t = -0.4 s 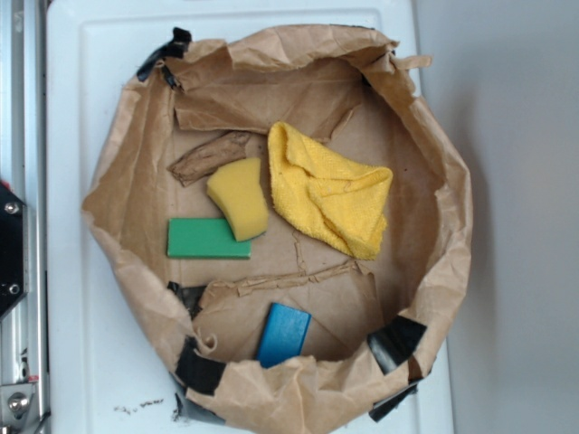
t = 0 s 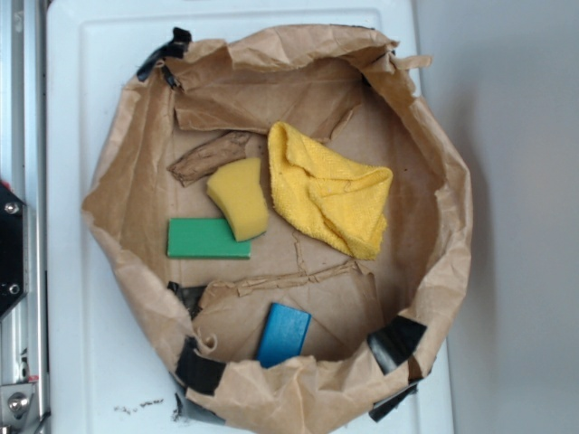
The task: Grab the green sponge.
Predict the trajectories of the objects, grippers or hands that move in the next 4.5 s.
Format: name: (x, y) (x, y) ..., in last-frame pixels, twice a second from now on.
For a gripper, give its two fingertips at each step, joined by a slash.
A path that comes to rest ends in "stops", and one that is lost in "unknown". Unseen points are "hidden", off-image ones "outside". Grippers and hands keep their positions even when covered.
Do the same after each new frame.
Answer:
yellow-green sponge: (241, 197) (241, 197) (241, 197) (241, 197) (241, 197) (241, 197) (241, 197) (245, 198) (253, 201) (259, 203)
black robot gripper: outside outside outside (237, 172)/(327, 184) (238, 161)/(314, 192) (236, 157)/(303, 202) (225, 163)/(290, 208) (220, 169)/(281, 207) (224, 174)/(280, 206) (228, 177)/(279, 204)

